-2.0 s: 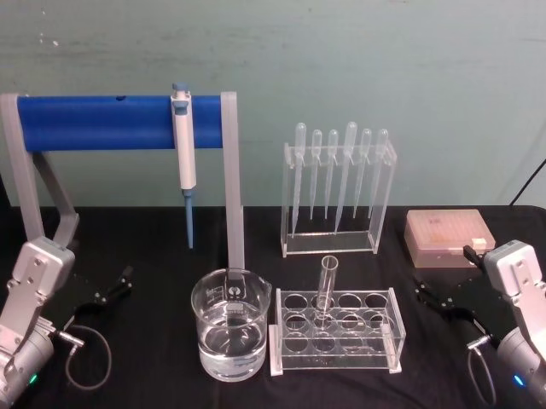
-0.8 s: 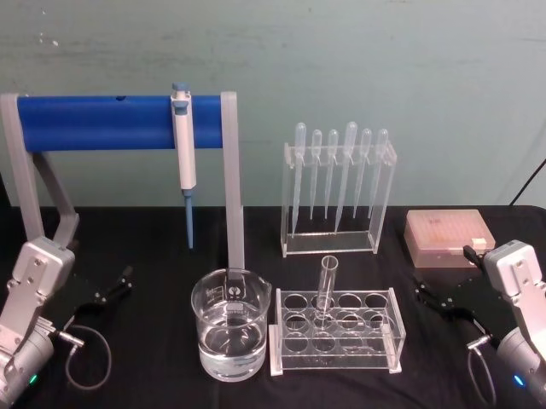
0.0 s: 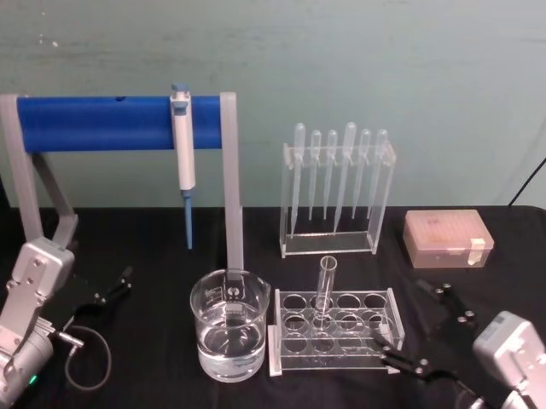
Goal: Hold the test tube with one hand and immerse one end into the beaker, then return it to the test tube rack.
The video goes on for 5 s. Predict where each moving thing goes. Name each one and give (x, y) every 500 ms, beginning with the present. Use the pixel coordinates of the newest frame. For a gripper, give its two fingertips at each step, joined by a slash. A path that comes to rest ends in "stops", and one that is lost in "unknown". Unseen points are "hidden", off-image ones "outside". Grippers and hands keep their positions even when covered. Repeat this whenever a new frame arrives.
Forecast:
glass test tube: (325, 294) (325, 294) (325, 294) (326, 293) (329, 280) (332, 252) (319, 233) (281, 222) (259, 233) (247, 259) (234, 284)
robot's right gripper: (376, 334)/(418, 286) (316, 301)/(362, 260) (295, 284)/(335, 253) (306, 273)/(326, 257) (316, 255)/(328, 246) (325, 210)/(337, 202) (315, 199)/(327, 190) (276, 175)/(288, 166) (222, 198)/(233, 190) (211, 240)/(222, 231) (215, 259)/(225, 250)

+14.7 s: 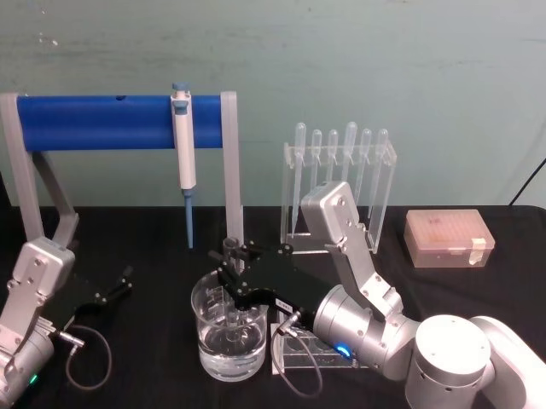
glass test tube: (232, 289) (230, 285) (228, 252) (242, 209) (310, 213) (335, 254) (333, 262) (332, 275) (327, 291) (327, 296) (333, 300)
robot's right gripper: (215, 258)/(225, 249) (215, 257)/(225, 248) (201, 224)/(212, 214) (218, 160)/(230, 149) (311, 170)/(323, 161) (325, 215)/(336, 208) (320, 221)/(331, 213) (317, 236)/(327, 228) (312, 254)/(322, 247) (308, 262)/(323, 251) (329, 222)/(368, 198)

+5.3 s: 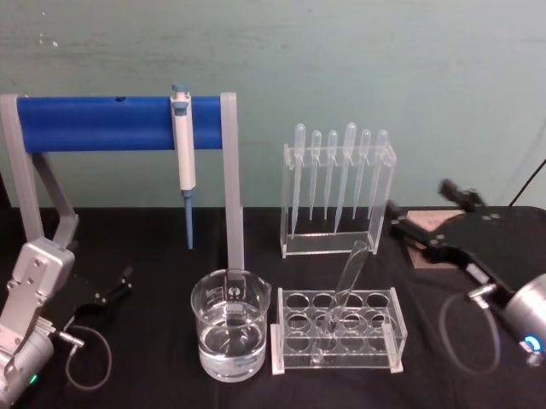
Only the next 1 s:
robot's right gripper: (391, 208)/(446, 187) (444, 262)/(502, 246) (420, 278)/(474, 255)

